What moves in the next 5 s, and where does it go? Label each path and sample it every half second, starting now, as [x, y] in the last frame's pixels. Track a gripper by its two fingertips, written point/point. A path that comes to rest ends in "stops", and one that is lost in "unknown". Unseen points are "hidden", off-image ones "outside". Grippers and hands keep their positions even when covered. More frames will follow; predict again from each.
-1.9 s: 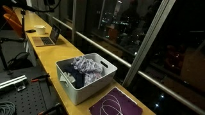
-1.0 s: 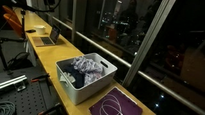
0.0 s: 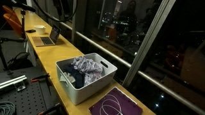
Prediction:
purple and white patterned garment: [88, 69] [88, 69] [88, 69] [88, 69] [88, 69] [88, 70] [88, 70] [87, 67] [87, 59] [81, 40] [67, 20]
gripper: [67, 21]/[61, 16] [80, 32]/[73, 28] [87, 45]/[80, 41] [89, 57]/[82, 52] [91, 65]/[85, 60] [88, 70]/[82, 65] [87, 67]/[85, 65] [85, 61]/[85, 61] [86, 44]/[85, 43] [84, 5]/[83, 5] outside

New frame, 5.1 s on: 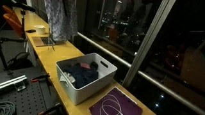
purple and white patterned garment: [62, 14] [50, 22] [60, 32] [61, 42] [62, 48] [63, 53] [63, 57] stops
gripper: outside outside [60, 12]/[59, 12] [63, 25]/[62, 24] [72, 32]/[69, 31] [80, 40]/[74, 37] [89, 55]/[82, 50] [90, 66]/[83, 61] [89, 77]/[83, 71] [87, 77]/[82, 73] [86, 75]/[85, 74]

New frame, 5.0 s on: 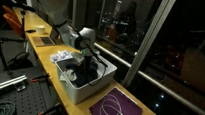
navy garment: [83, 74] [83, 73] [83, 68] [84, 57] [76, 27] [61, 15] [61, 27] [63, 44] [63, 57] stops
gripper: [86, 75]/[85, 74] [86, 74]/[86, 74] [88, 64]/[88, 64] [91, 40]/[91, 40] [84, 4]/[84, 4] outside [65, 13]/[65, 13] [68, 23]/[67, 23] [76, 24]/[71, 23] [87, 41]/[80, 38] [83, 62]/[77, 57]

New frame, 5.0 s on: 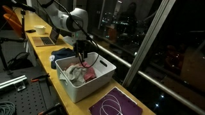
off-white cloth: [74, 75] [73, 76] [73, 75] [73, 73] [72, 63] [72, 46] [65, 31] [61, 36] [61, 53] stops
gripper: [83, 62]/[77, 57] [80, 74]/[75, 69] [78, 74]/[73, 70] [76, 70]/[75, 69] [78, 63]/[77, 63] [78, 39]/[77, 39] [65, 18]/[63, 17] [63, 20]/[61, 19] [69, 22]/[63, 21] [82, 34]/[75, 32] [86, 53]/[79, 49]

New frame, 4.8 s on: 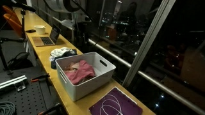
pink cloth: [81, 72] [81, 72] [81, 74] [81, 75] [82, 76] [82, 74] [82, 64] [83, 37] [70, 13] [64, 7] [63, 14]
peach printed shirt: [76, 69] [76, 69] [76, 69] [76, 70] [77, 71] [78, 70] [81, 67] [84, 52] [79, 34] [66, 32] [64, 37]
gripper: [85, 46]/[78, 43] [86, 62]/[80, 58] [89, 69]/[83, 65] [90, 73]/[84, 69] [89, 74]/[87, 72] [89, 72]/[88, 71] [91, 56]/[90, 56] [89, 30]/[88, 30] [76, 3]/[75, 3] outside [68, 5]/[67, 5]

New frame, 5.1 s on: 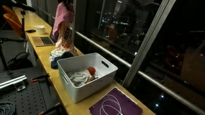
pink cloth: [63, 18] [65, 36] [65, 47] [65, 51] stops
peach printed shirt: [65, 40] [65, 46] [65, 48] [65, 49] [65, 49] hidden hidden hidden hidden hidden hidden
light grey cloth: [79, 78] [79, 78] [79, 78] [79, 78] [79, 78] [79, 78] [79, 78] [80, 79] [80, 80] [82, 78] [86, 71]
gripper: [68, 10]/[67, 10] [69, 24]/[67, 23] [75, 27]/[69, 26] [85, 37]/[78, 35] [85, 53]/[79, 49] [85, 63]/[79, 58] [83, 72]/[78, 66] [83, 80]/[78, 74] [83, 81]/[80, 77] [83, 79]/[82, 78] [85, 75]/[85, 75]

